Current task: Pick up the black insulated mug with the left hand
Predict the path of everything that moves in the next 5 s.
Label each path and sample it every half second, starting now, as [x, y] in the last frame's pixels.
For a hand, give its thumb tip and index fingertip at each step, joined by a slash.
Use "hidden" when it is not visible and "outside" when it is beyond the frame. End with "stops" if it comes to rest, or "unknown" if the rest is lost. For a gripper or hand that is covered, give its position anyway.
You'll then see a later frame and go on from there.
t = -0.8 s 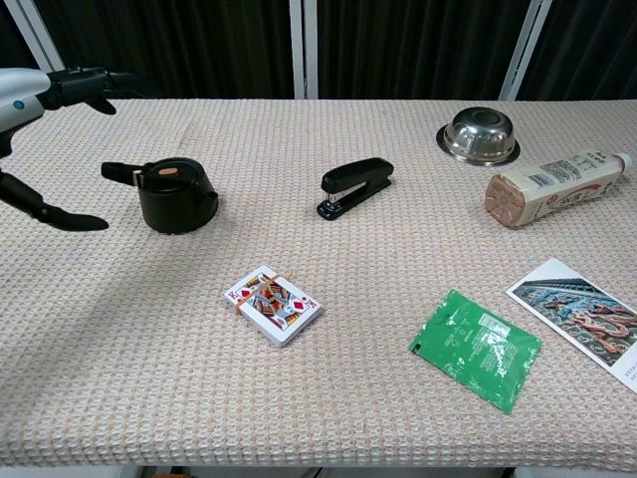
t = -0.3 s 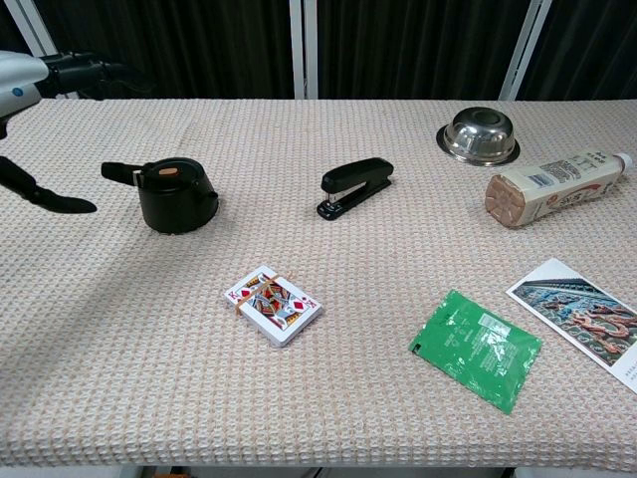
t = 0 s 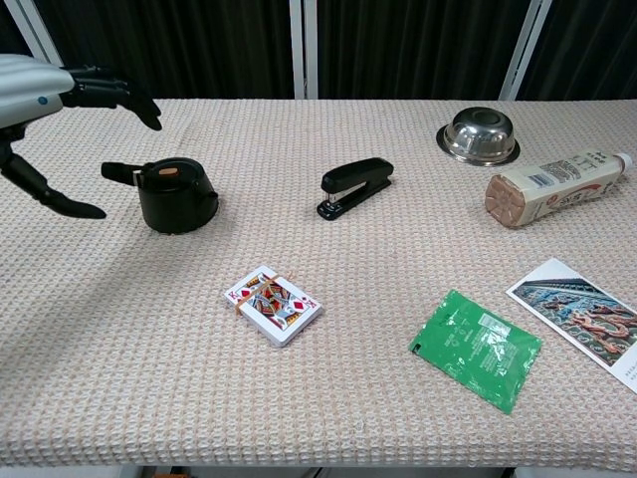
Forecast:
black teapot-shaped mug: [171, 193] [171, 193] [171, 194] [169, 195] [166, 198] [166, 199] [163, 201] [156, 206] [129, 213] [140, 197] [137, 165]
five-fingered robot hand: [105, 215]/[159, 127] [129, 225]/[173, 158] [119, 231]/[152, 176] [117, 238]/[140, 190] [121, 244]/[144, 195] [121, 249]/[151, 198] [123, 253]/[152, 197] [125, 241]/[148, 186] [119, 215]/[139, 175] [153, 105]/[139, 129] [157, 61]/[137, 88]

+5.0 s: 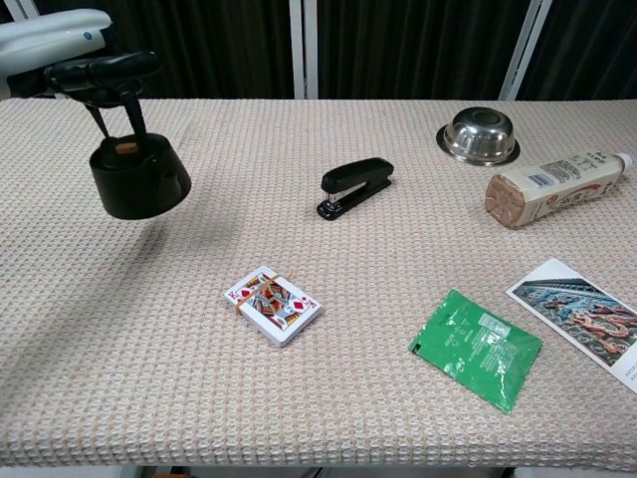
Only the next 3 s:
black teapot-shaped mug: [137, 165] [123, 146] [125, 143] [124, 139] [112, 128] [100, 114] [101, 113]
five-fingered robot hand: [157, 61]/[137, 88] [170, 84]/[131, 72] [164, 96]/[126, 72] [158, 103]/[120, 71] [152, 93]/[115, 68] stops

